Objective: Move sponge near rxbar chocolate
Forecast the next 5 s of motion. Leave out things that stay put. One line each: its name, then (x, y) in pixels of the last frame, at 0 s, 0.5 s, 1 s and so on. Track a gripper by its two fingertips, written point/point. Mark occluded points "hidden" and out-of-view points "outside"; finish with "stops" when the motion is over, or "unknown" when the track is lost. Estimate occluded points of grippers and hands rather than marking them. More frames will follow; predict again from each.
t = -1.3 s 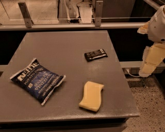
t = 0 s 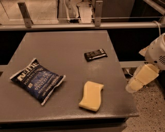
robot gripper: (139, 53)/(129, 90) (135, 54)/(127, 93) (128, 61)/(125, 100) (126, 60)/(125, 101) (122, 61)/(123, 103) (112, 66)/(118, 112) (106, 68)/(110, 119) (102, 70)/(100, 120) (101, 70)/(96, 120) (97, 74)/(91, 120) (95, 79)/(88, 118)

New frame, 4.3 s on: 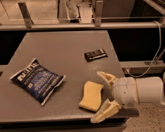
yellow sponge: (92, 96) (91, 97) (89, 98) (88, 98) (87, 97) (88, 91) (93, 78) (99, 65) (103, 60) (106, 57) (110, 57)
robot gripper: (97, 73)/(92, 121) (95, 77)/(89, 119) (91, 83)/(86, 112) (90, 84)/(85, 109) (89, 84)/(85, 107) (90, 79)/(86, 101) (95, 68)/(90, 86) (102, 56)/(96, 72) (106, 51)/(99, 66) (110, 49)/(103, 63) (114, 50)/(106, 62)

